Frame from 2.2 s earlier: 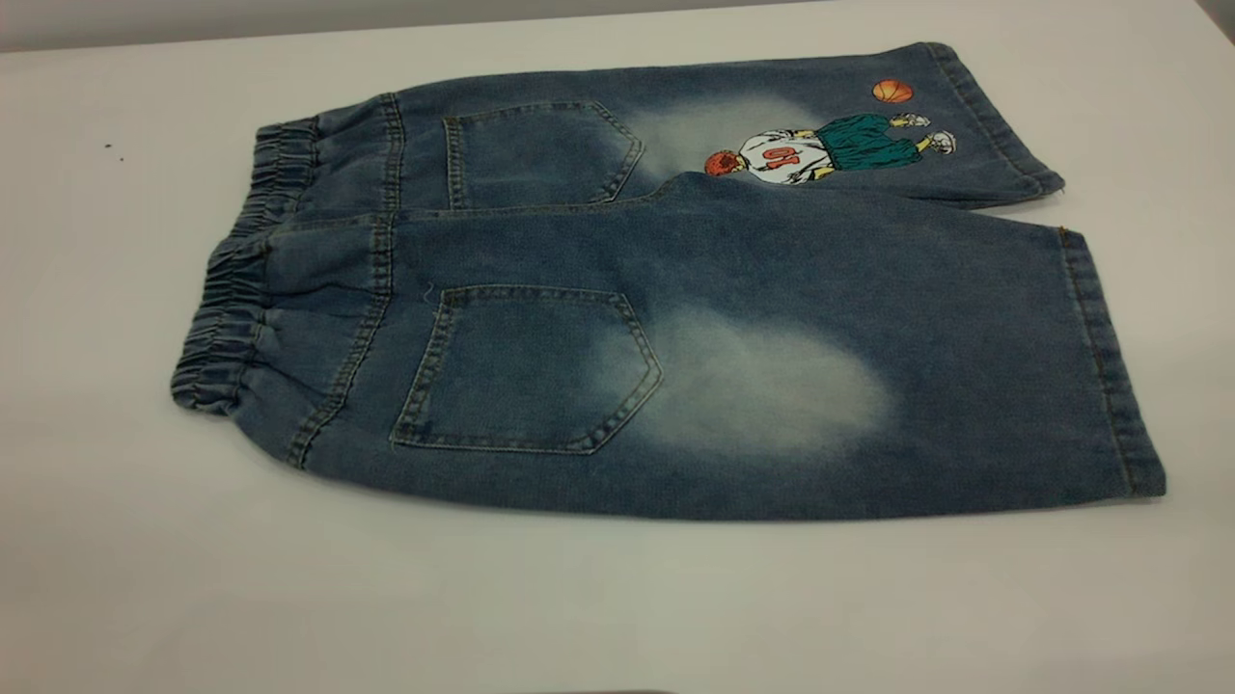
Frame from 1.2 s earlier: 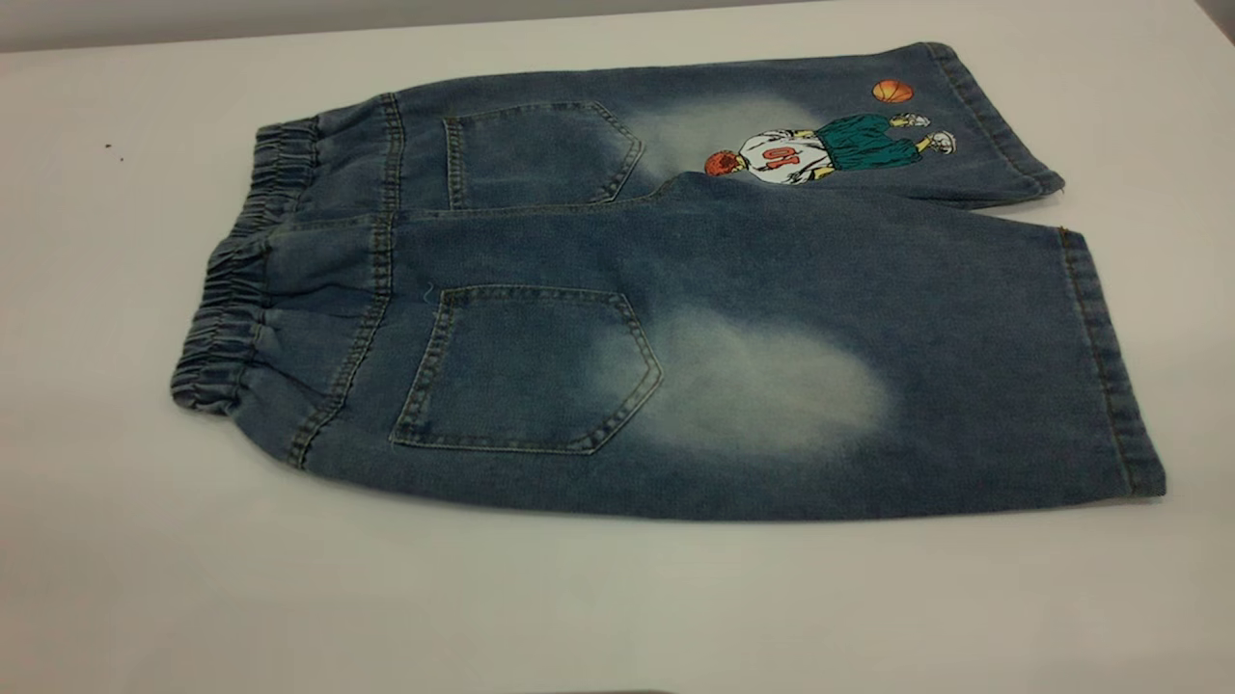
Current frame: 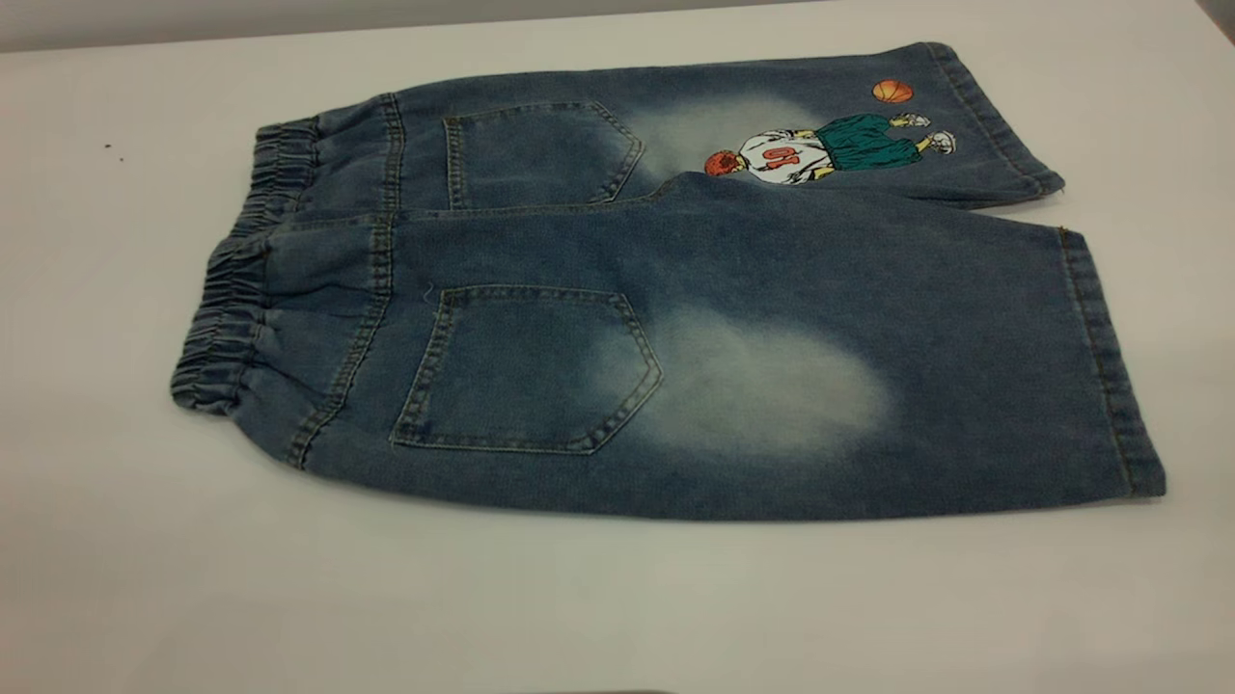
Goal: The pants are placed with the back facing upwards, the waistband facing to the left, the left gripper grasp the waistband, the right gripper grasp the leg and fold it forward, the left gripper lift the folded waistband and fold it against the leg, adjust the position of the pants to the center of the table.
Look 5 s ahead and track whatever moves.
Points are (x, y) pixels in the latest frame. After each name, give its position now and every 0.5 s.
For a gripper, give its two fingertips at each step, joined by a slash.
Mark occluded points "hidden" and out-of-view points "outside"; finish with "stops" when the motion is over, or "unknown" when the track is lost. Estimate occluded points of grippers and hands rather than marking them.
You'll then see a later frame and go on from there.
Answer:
left gripper: outside outside outside (108, 308)/(0, 324) (184, 351)/(76, 368) (249, 383)/(144, 397) (259, 363)/(191, 371) (242, 313)/(225, 317) (232, 277)/(216, 281) stops
right gripper: outside outside outside outside outside outside outside outside outside (1035, 406)/(1071, 437) (1030, 453)/(1059, 475)

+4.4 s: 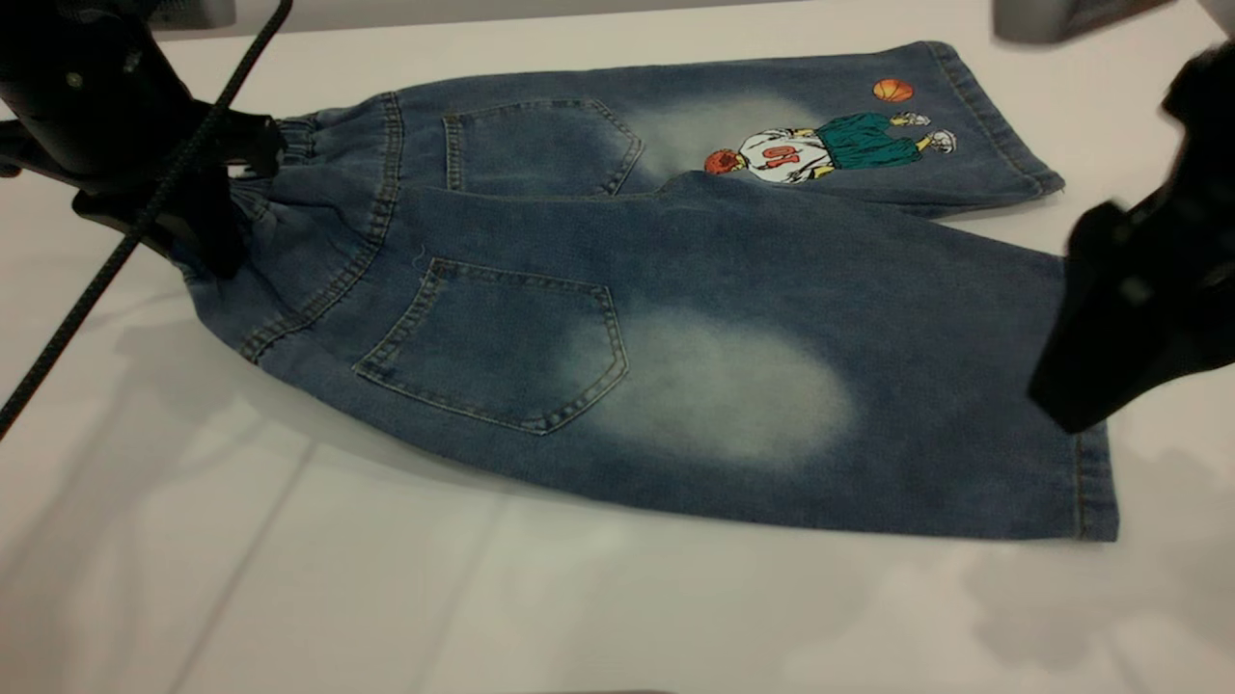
blue denim pants: (662, 285) (662, 285) (662, 285) (662, 285) (657, 270) (627, 193) (661, 148) (644, 132) (629, 112) (625, 116) (611, 134)
left gripper: (232, 272)/(216, 276) (233, 273)/(217, 277) (234, 275)/(219, 278) (238, 275)/(223, 279) (255, 257)/(239, 261) (291, 153)/(276, 159) (330, 69)/(314, 77) (337, 44)/(321, 54) (311, 41)/(296, 52) (300, 64)/(279, 76) (320, 32)/(260, 68)
right gripper: (1036, 397)/(1073, 430) (1031, 444)/(1061, 468) (1025, 491)/(1050, 506) (1022, 516)/(1041, 523) (1019, 406)/(1038, 414) (1000, 85)/(1017, 96) (1084, 29)/(1102, 39) outside outside outside outside

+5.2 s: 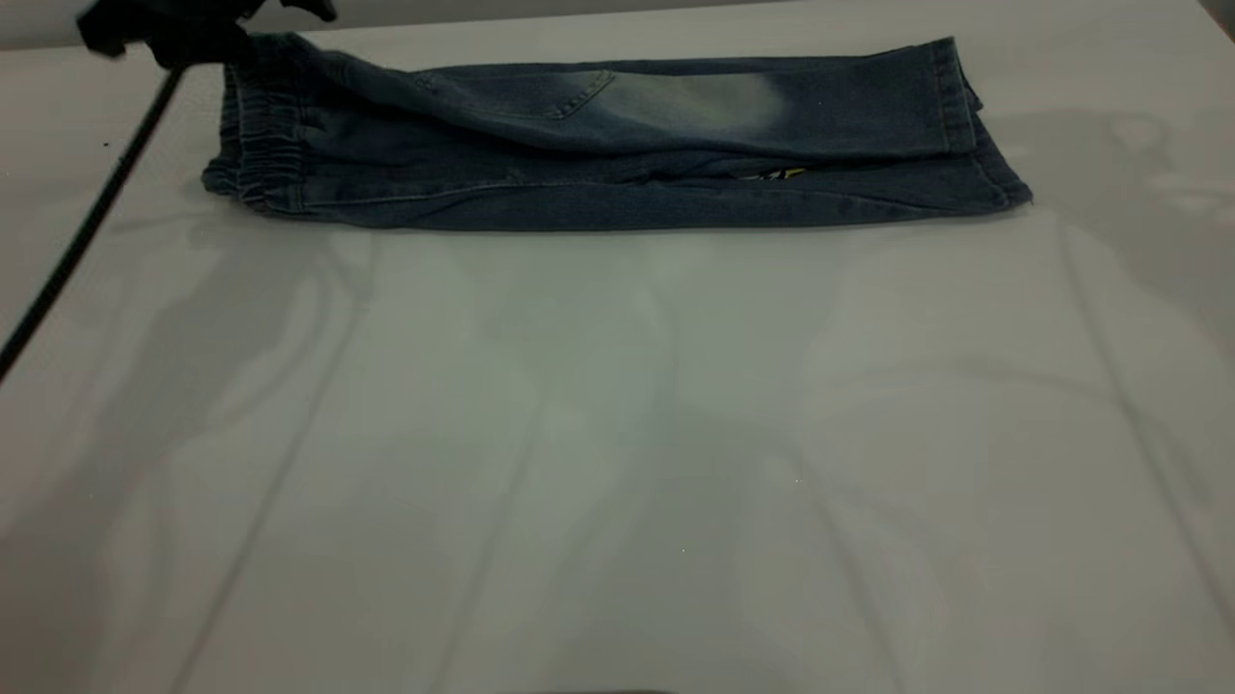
left gripper: (330, 17)/(251, 64) (273, 50)/(180, 54) (117, 68)/(59, 62) (36, 62)/(0, 62) (43, 59)/(0, 59) (51, 63)/(0, 61) (59, 67)/(0, 63) (150, 127)/(55, 119) (224, 112)/(141, 115) (241, 113)/(175, 116) (267, 150)/(212, 155)
right gripper: outside outside (504, 185)/(521, 214) (457, 179)/(475, 204) (449, 149)/(482, 169) (482, 109)/(535, 122) (514, 68)/(588, 75) (502, 107)/(583, 112) (502, 113)/(583, 119) (504, 118)/(584, 124) (507, 121)/(585, 127)

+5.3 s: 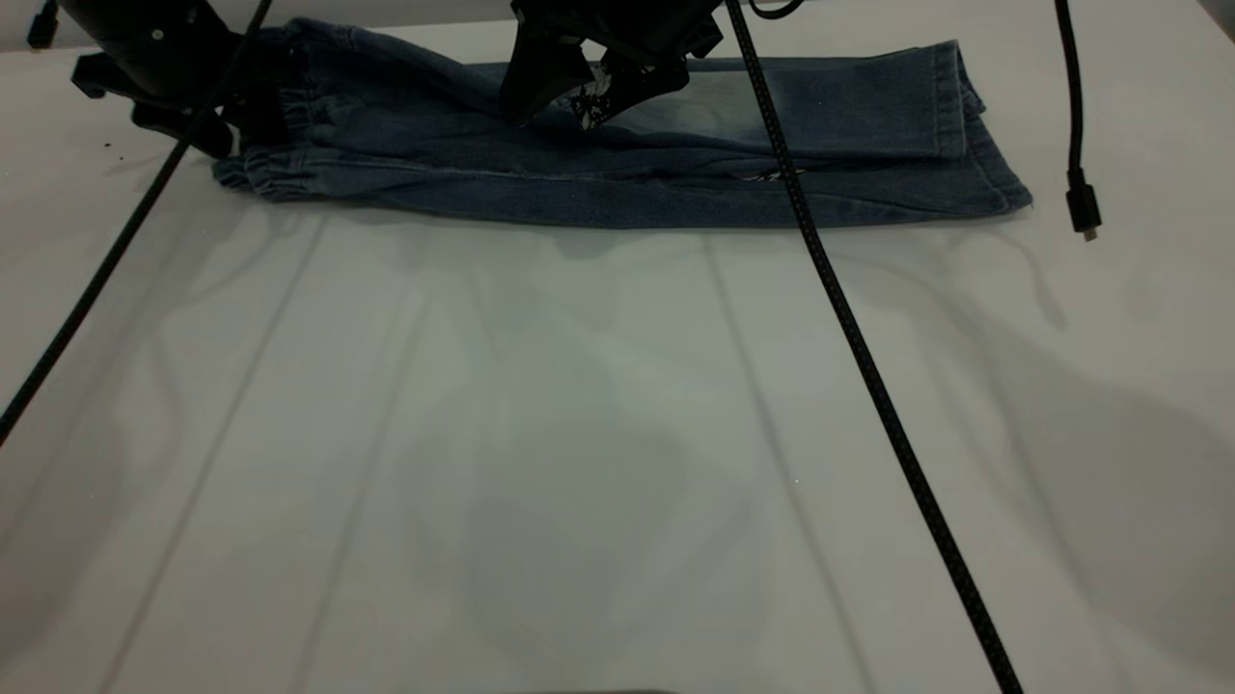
blue denim pants: (610, 135) (626, 133) (633, 133) (633, 133) (634, 133) (657, 131) (687, 127) (645, 132) (559, 142) (495, 161) (527, 168)
left gripper: (278, 147)/(226, 154) (291, 142)/(266, 145) (282, 118)/(259, 125) (277, 95)/(189, 103) (292, 135)/(201, 146) (328, 142)/(251, 153) (369, 133)/(307, 143) (322, 103)/(300, 108) (251, 62)/(234, 67) outside outside
right gripper: (507, 121)/(585, 127) (507, 123)/(585, 129) (507, 125)/(585, 131) (506, 127)/(585, 133) (506, 127)/(585, 133) (506, 127)/(585, 133) (506, 127)/(585, 133) (517, 98)/(596, 100) (527, 73)/(605, 67) (477, 197)/(546, 183) outside

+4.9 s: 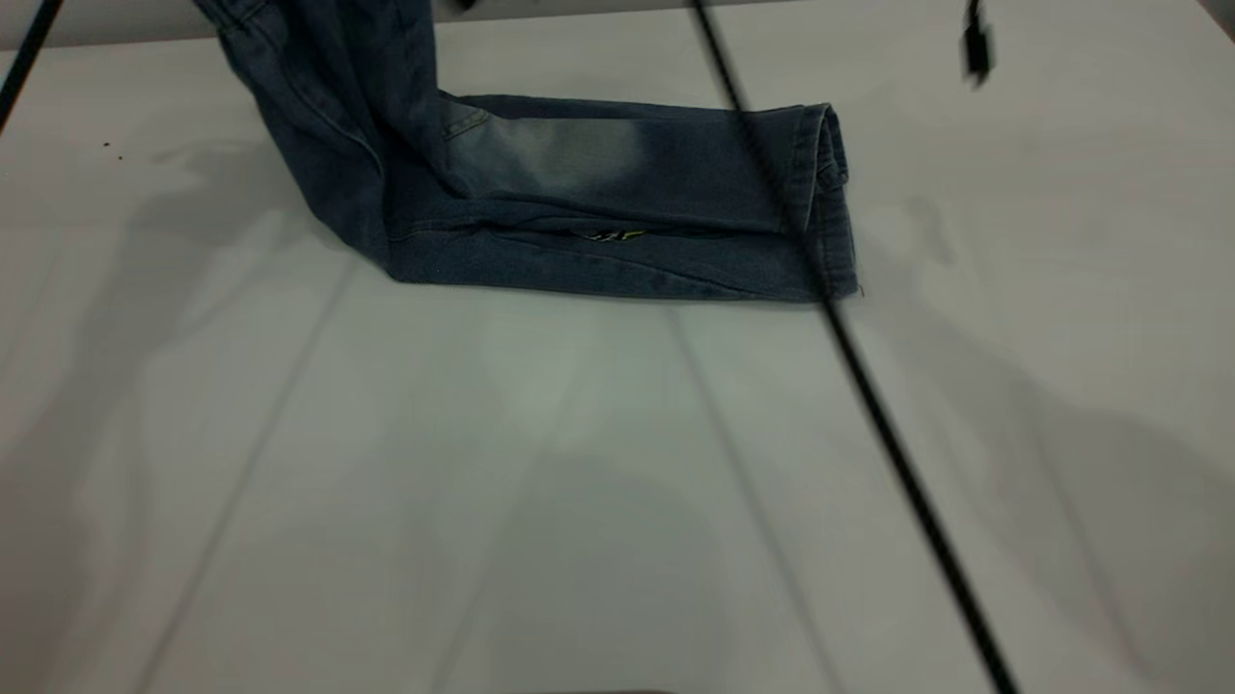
blue denim pants: (515, 168) (585, 170) (640, 170) (678, 176) (683, 187) (683, 189) (675, 191) stops
left gripper: outside outside outside (725, 38)/(707, 45) (625, 110)/(604, 118) (627, 236)/(589, 205) (629, 256)/(552, 210) (621, 210)/(535, 179) outside outside outside

